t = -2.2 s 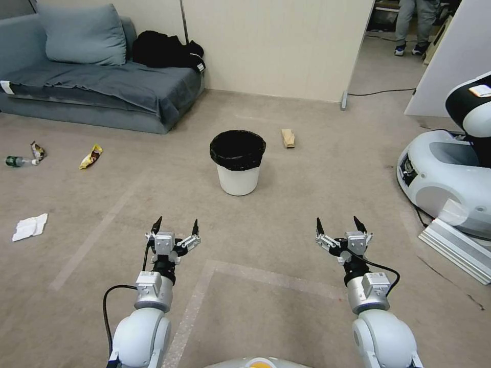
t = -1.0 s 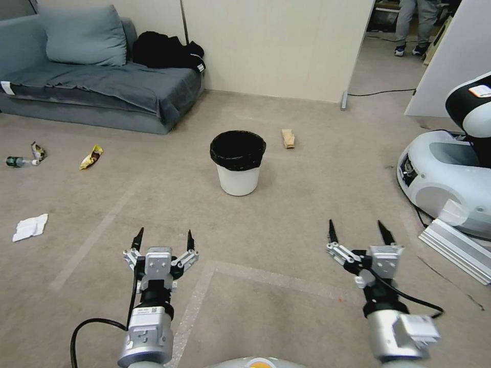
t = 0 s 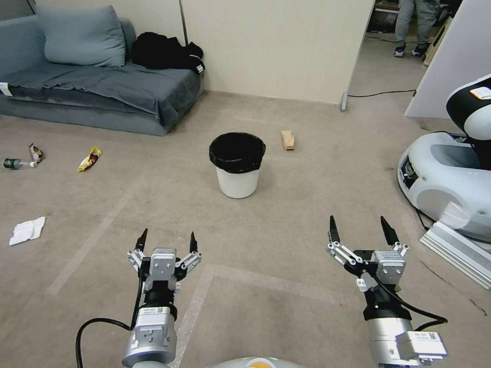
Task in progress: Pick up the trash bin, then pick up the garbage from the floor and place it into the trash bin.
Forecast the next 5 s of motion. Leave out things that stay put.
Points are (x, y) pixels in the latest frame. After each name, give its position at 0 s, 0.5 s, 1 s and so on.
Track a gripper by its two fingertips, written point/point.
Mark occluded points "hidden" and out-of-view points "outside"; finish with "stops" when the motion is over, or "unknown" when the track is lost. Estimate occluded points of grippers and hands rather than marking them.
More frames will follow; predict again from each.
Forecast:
white trash bin with black liner: (237, 164) (235, 192) (232, 220) (231, 243) (231, 252) (231, 252) (231, 252) (231, 252) (230, 252) (225, 253) (225, 258)
brown paper bag: (288, 140) (291, 157) (294, 174) (297, 188) (298, 194) stops
yellow snack wrapper: (90, 159) (71, 181) (53, 203) (38, 221) (32, 228) (32, 228) (32, 228) (32, 228) (33, 228) stops
robot's left gripper: (147, 231)/(192, 233) (147, 231)/(192, 233) (146, 231)/(192, 233) (146, 232)/(192, 233) (147, 232)/(192, 233) (154, 226)/(194, 220) (174, 236)/(208, 231) (178, 250)/(209, 246) (180, 254)/(210, 249) (179, 251)/(206, 247) (187, 254)/(202, 251)
robot's right gripper: (381, 219)/(332, 218) (380, 219)/(332, 219) (379, 218)/(330, 218) (377, 216)/(328, 218) (379, 214)/(330, 214) (372, 213)/(322, 215) (383, 208)/(328, 212) (386, 205)/(332, 208) (379, 206)/(326, 211) (375, 212)/(324, 217) (379, 209)/(327, 214)

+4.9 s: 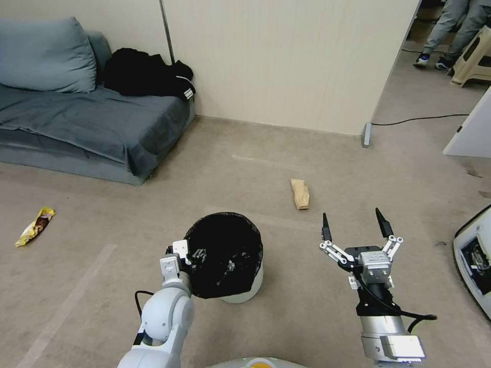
brown paper bag: (298, 194) (298, 194) (298, 194) (298, 194) (299, 195) (304, 215) (305, 220) stops
yellow snack wrapper: (36, 226) (35, 227) (32, 228) (32, 228) (31, 229) (13, 254) (9, 260) stops
robot's left gripper: (186, 253)/(203, 250) (191, 256)/(198, 255) (184, 254)/(185, 254) (167, 245)/(168, 245) (181, 241)/(182, 240) (180, 240)/(181, 240) (178, 241)/(179, 240) (173, 238)/(174, 238) stops
robot's right gripper: (376, 211)/(325, 215) (384, 207)/(331, 211) (382, 198)/(329, 200) (369, 202)/(319, 206) (360, 207)/(313, 212) (356, 207)/(310, 212) (352, 206)/(306, 213) (357, 183)/(314, 186) (330, 202)/(297, 204) (314, 215)/(286, 216) (309, 222)/(284, 224)

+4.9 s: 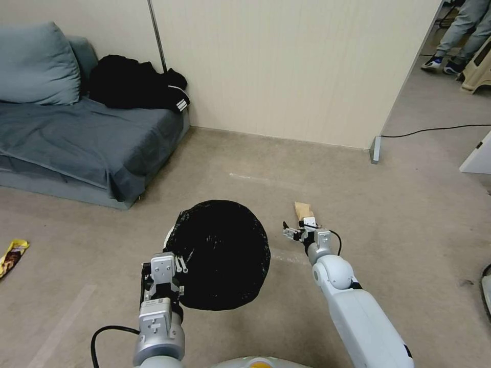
white trash bin with black liner: (217, 255) (218, 257) (219, 259) (219, 260) (219, 261) (219, 261) (221, 262) (223, 263) (225, 265) (229, 265) (229, 264)
brown paper bag: (305, 221) (305, 221) (305, 221) (305, 221) (305, 221) (305, 221) (302, 218) (305, 197) (309, 171) (254, 189) (223, 243)
robot's left gripper: (171, 241)/(172, 241) (173, 242)/(174, 242) (174, 244)/(175, 244) (174, 245)/(176, 245) (175, 246)/(176, 245) (175, 246)/(176, 246) (178, 246)/(179, 246) (180, 246)/(181, 246) (182, 247)/(183, 247) stops
robot's right gripper: (309, 221)/(284, 222) (310, 233)/(286, 236) (311, 230)/(288, 233) (317, 223)/(294, 225) (320, 222)/(297, 224) (319, 228)/(301, 229) (311, 225)/(305, 225) (313, 227)/(313, 227) (317, 190)/(317, 190) (260, 208)/(260, 208) (241, 260)/(241, 260)

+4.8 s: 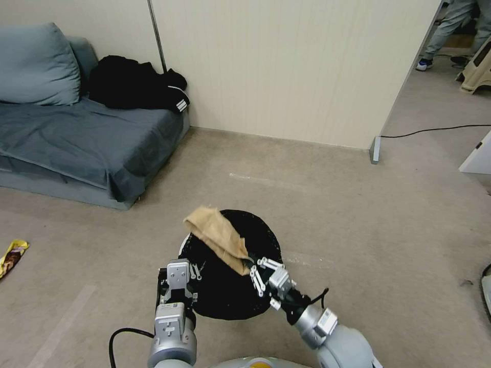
brown paper bag: (219, 239) (228, 248) (226, 254) (224, 261) stops
yellow snack wrapper: (8, 261) (8, 261) (8, 261) (8, 261) (8, 261) (12, 259) (36, 243) (97, 208) (151, 188) (202, 172) (251, 169)
robot's right gripper: (239, 250)/(239, 250) (247, 257)/(246, 258) (253, 252)/(238, 267) (265, 232)/(232, 264) (349, 196)/(301, 201) (365, 216)/(319, 215) (369, 211)/(323, 211) (357, 212)/(312, 215) (346, 213)/(302, 220) (338, 215)/(296, 223) (332, 214)/(290, 223)

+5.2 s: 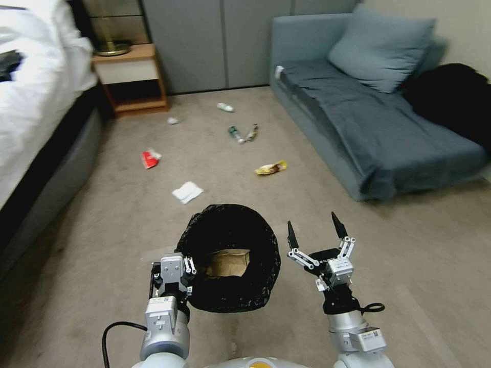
yellow snack wrapper: (271, 168) (309, 173) (309, 173) (314, 191) (318, 208) (323, 226) (329, 246) stops
robot's right gripper: (332, 214)/(290, 223) (332, 214)/(290, 223) (332, 214)/(290, 223) (335, 213)/(292, 223) (335, 214)/(293, 223) (336, 214)/(293, 223) (337, 213)/(294, 222) (344, 214)/(303, 218) (350, 222)/(319, 212) (337, 249)/(312, 234) (341, 252)/(318, 237)

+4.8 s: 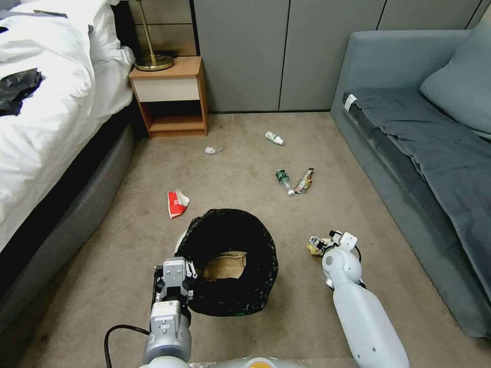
yellow snack wrapper: (329, 246) (329, 246) (329, 246) (329, 244) (328, 241) (330, 242) (299, 197) (264, 197) (238, 245) (225, 267) (221, 272)
robot's right gripper: (338, 253)/(314, 238) (341, 250)/(318, 236) (342, 250)/(320, 236) (338, 246)/(323, 237) (335, 243)/(333, 242) (338, 237)/(338, 237) (336, 154)/(336, 154) (257, 196)/(257, 196) (238, 242)/(238, 242) (234, 247)/(226, 257) (243, 241)/(218, 269)

